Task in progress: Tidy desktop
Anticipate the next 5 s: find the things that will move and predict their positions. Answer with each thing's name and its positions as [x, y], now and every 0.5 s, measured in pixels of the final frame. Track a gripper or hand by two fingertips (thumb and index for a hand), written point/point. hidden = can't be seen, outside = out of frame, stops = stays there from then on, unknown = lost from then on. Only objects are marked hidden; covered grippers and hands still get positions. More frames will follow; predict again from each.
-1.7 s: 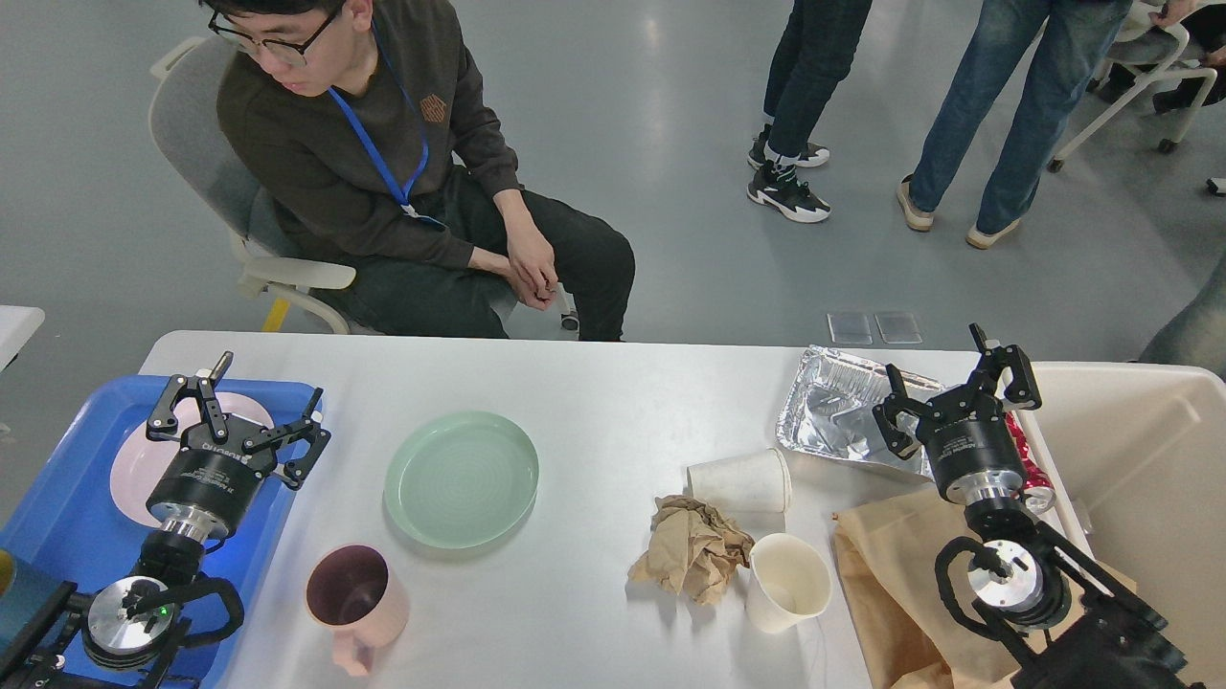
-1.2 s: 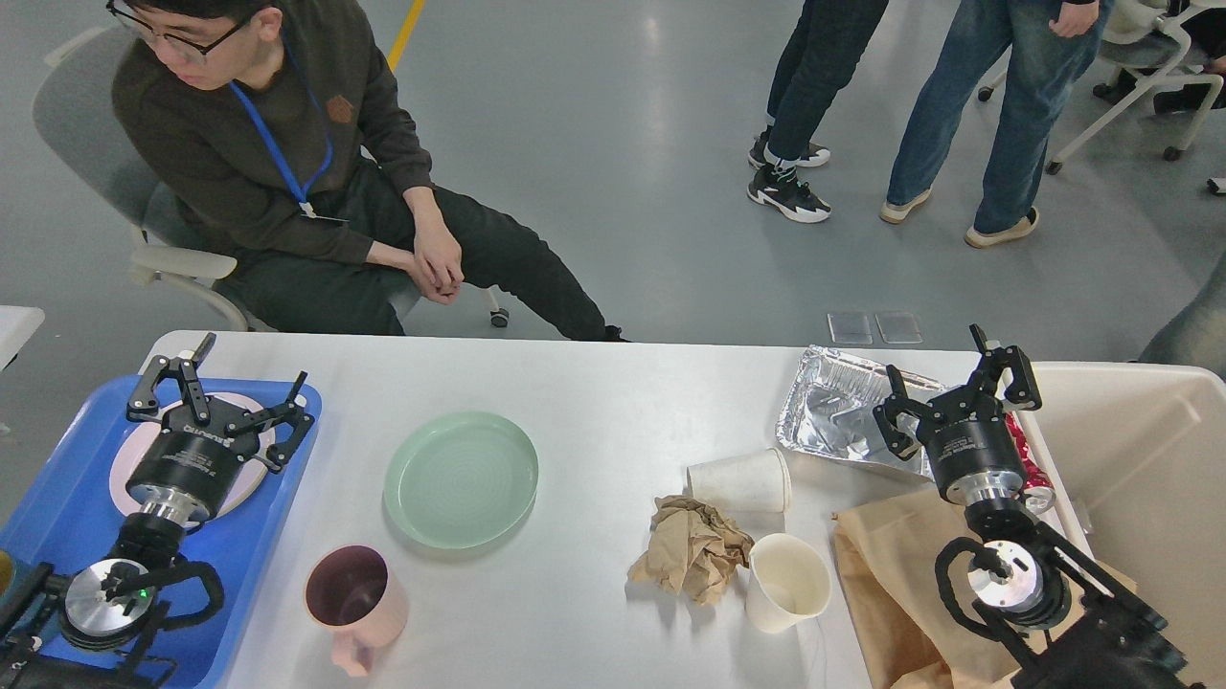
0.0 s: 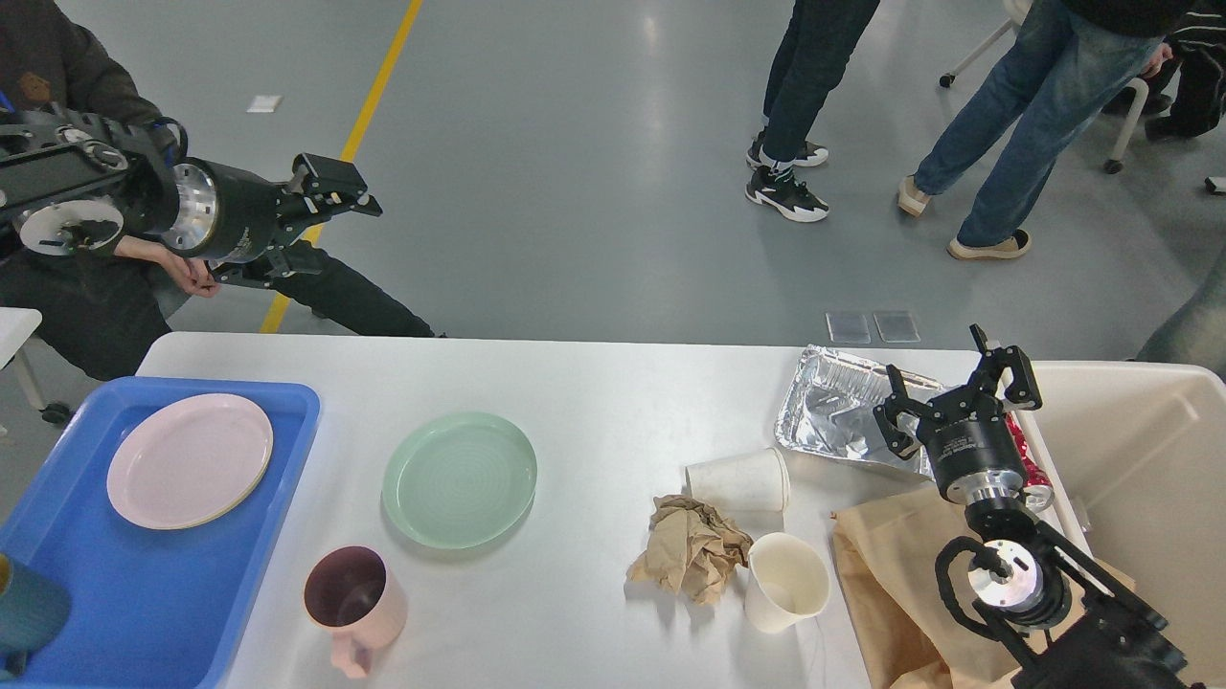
pink mug: [356, 605] [356, 605] [356, 605] [356, 605] [356, 605] [356, 605] [337, 612] [319, 537] [302, 435] [221, 492] [160, 562]
seated person's left hand: [201, 266]/[213, 291] [161, 272]/[173, 291] [122, 277]/[133, 291] [96, 253]/[119, 266] [93, 243]/[117, 256] [51, 190]/[69, 205] outside outside outside outside outside
seated person's right hand: [190, 268]/[205, 283] outside outside [67, 245]/[92, 256] [34, 235]/[59, 244] [26, 235]/[49, 244] [27, 237]/[47, 248] outside outside outside [27, 237]/[46, 249]
robot's left gripper: [390, 206]/[324, 248] [459, 343]/[358, 335] [370, 401]/[255, 413] [343, 501]/[247, 525] [347, 586]/[263, 613] [313, 619]/[299, 623] [295, 627]/[295, 627] [264, 516]/[264, 516] [252, 437]/[252, 437] [96, 520]/[96, 520] [100, 595]/[100, 595]

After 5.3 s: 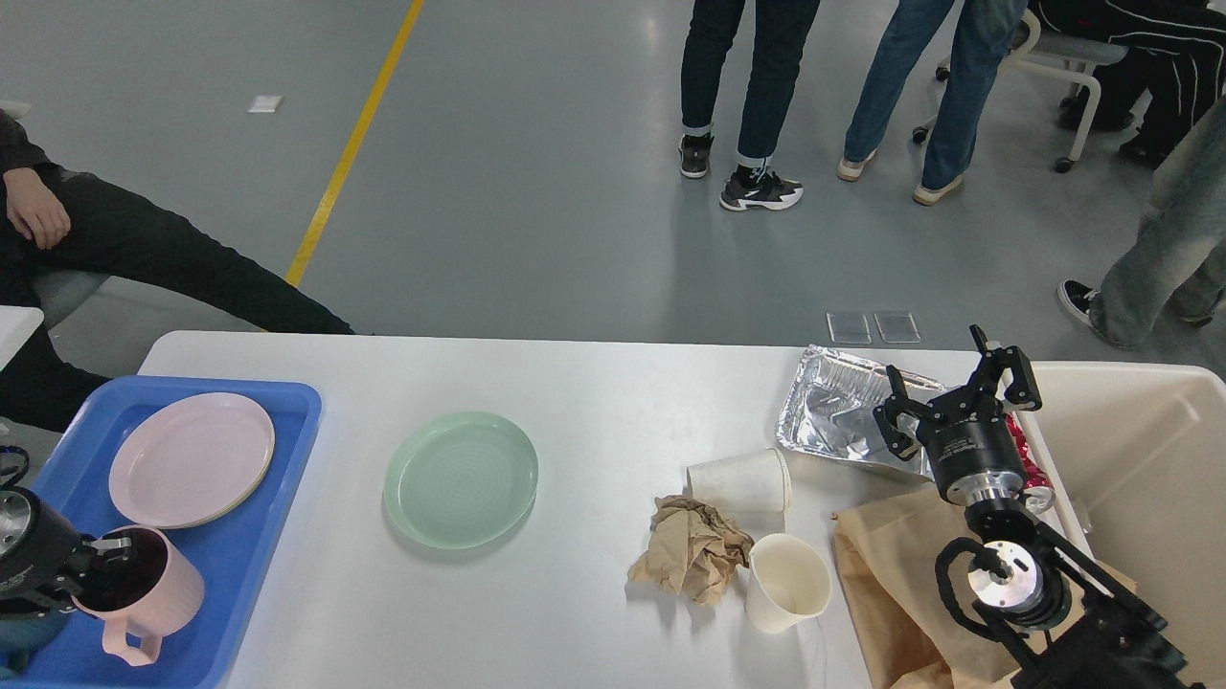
green plate: [462, 480] [462, 480] [462, 480] [462, 480] [462, 480] [462, 480] [462, 480] [462, 480] [465, 482] [455, 450] [425, 386]
robot's left gripper: [117, 599]/[79, 613] [139, 585]/[46, 622] [154, 460]/[47, 481] [377, 369]/[268, 380] [444, 418]/[356, 440] [427, 471]/[368, 519] [429, 484]/[380, 535] [423, 517]/[405, 538] [411, 534]/[411, 534] [407, 543]/[407, 543] [329, 430]/[329, 430]

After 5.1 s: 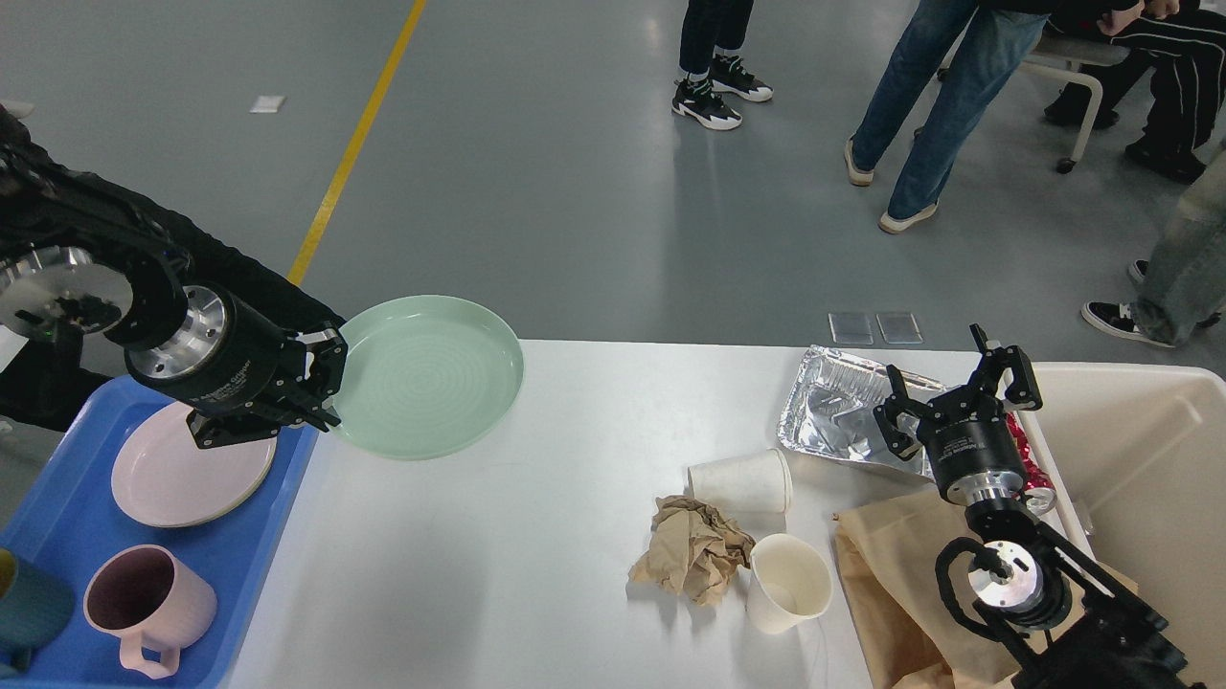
green plate: [421, 377] [319, 384] [182, 404] [152, 438] [176, 441] [181, 442] [189, 449] stops
robot's left gripper: [326, 420]/[326, 420] [223, 416]/[223, 416] [82, 472]/[82, 472] [79, 498]/[79, 498] [133, 472]/[89, 522] [110, 494]/[110, 494] [115, 463]/[59, 530] [116, 372]/[81, 446] [240, 262]/[303, 315] [257, 315]/[337, 347] [290, 324]/[368, 357]

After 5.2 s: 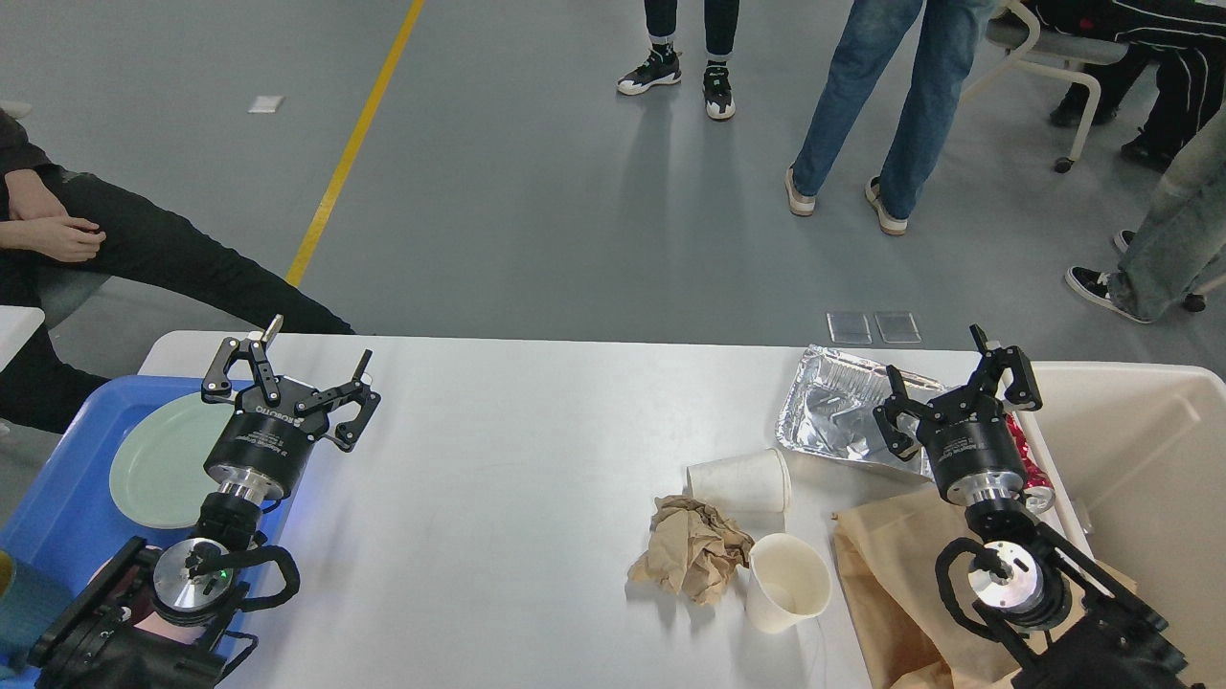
seated person's left hand: [96, 224]/[105, 235] [96, 224]/[105, 235] [96, 224]/[105, 235] [96, 224]/[105, 235] [96, 224]/[105, 235] [96, 224]/[105, 235] [99, 219]/[107, 230] [103, 198]/[112, 208] [102, 181]/[110, 190] stops
seated person's right hand: [29, 226]/[57, 234] [29, 226]/[57, 234] [29, 226]/[57, 234] [29, 226]/[57, 234] [29, 226]/[57, 234] [29, 226]/[57, 234] [31, 221]/[62, 227] [36, 201]/[70, 206] [37, 186]/[71, 188] stops
robot's right gripper: [966, 322]/[890, 359] [965, 322]/[890, 360] [965, 321]/[890, 359] [966, 321]/[890, 359] [966, 322]/[890, 359] [1033, 298]/[951, 334] [1053, 291]/[970, 328] [1038, 316]/[958, 354] [993, 315]/[921, 359] [978, 285]/[912, 336] [899, 271]/[921, 332]

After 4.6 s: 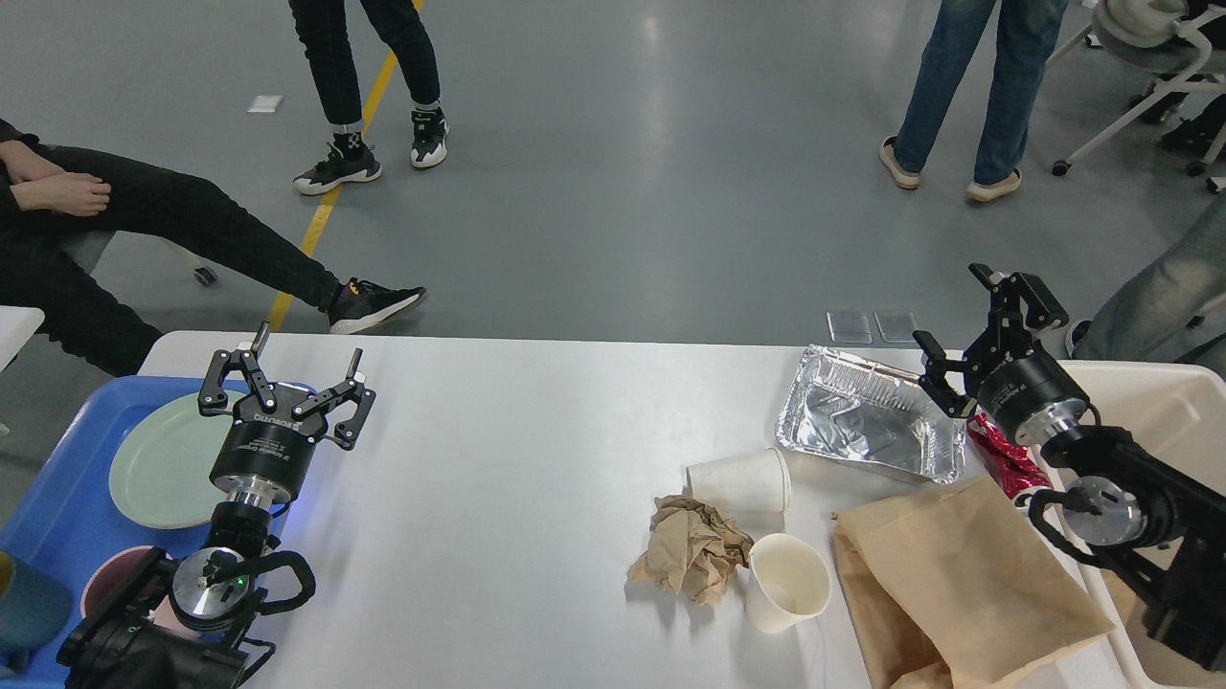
brown paper bag: [964, 590] [964, 590] [964, 590] [964, 590] [964, 590] [964, 590] [954, 596] [945, 605] [947, 617] [958, 619] [1047, 526]
seated person's left hand: [102, 180]/[109, 189] [99, 180]/[109, 189] [98, 180]/[108, 189] [98, 183]/[107, 192] [93, 199]/[101, 209] [71, 247]/[77, 260] [72, 260]/[87, 286] [73, 264]/[90, 295] stops
seated person's right hand: [36, 184]/[71, 188] [36, 184]/[70, 188] [35, 184]/[69, 188] [34, 185]/[69, 189] [28, 198]/[61, 202] [11, 243]/[38, 249] [12, 259]/[39, 264] stops
robot's right gripper: [967, 269]/[913, 329] [905, 269]/[945, 324] [955, 382]/[1061, 392] [1006, 435]/[1131, 446] [1050, 499]/[1159, 517] [1038, 572]/[1117, 565] [1000, 592]/[1069, 585] [973, 621]/[994, 621] [1019, 662]/[1019, 662] [1016, 669]/[1016, 669] [1095, 584]/[1095, 584]

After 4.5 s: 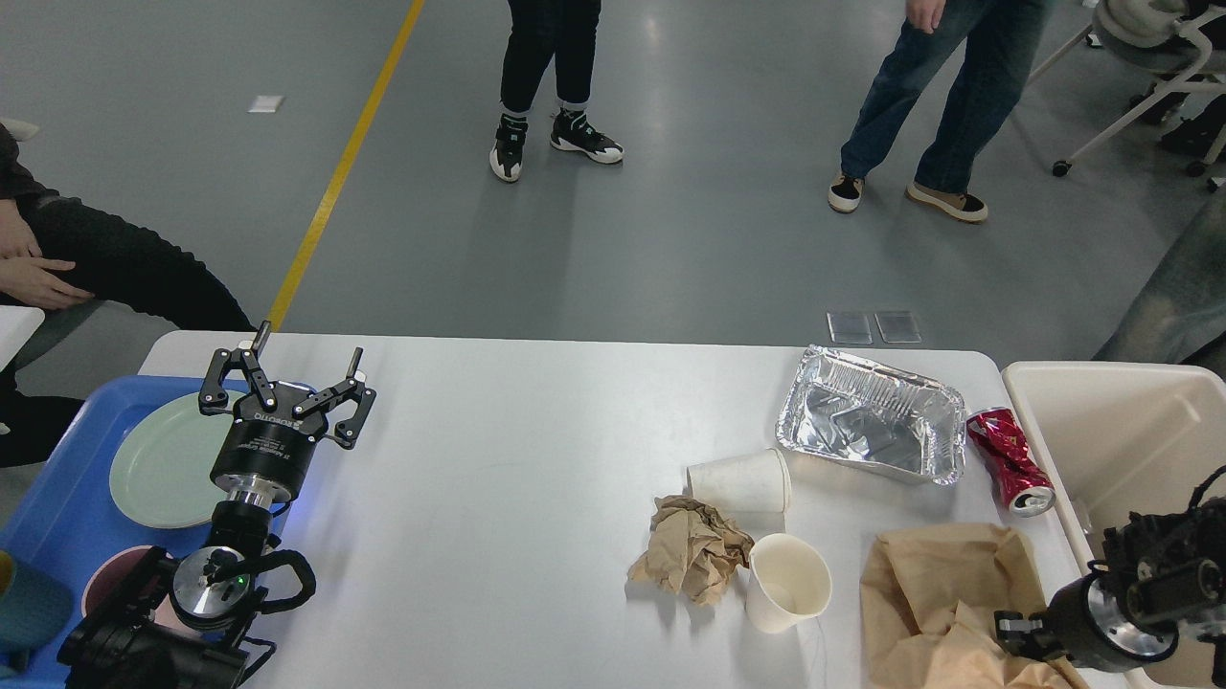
brown paper bag: [960, 618] [1051, 522] [1142, 427] [1193, 432] [1167, 532] [1168, 560] [1154, 592] stops
robot's right gripper: [1017, 665]/[1017, 665] [1104, 577]/[1104, 577] outside outside outside [1202, 570]/outside [1224, 556]/outside [1182, 468]/outside [983, 455]/[1104, 473] [863, 408]/[978, 416] [866, 395]/[923, 462]

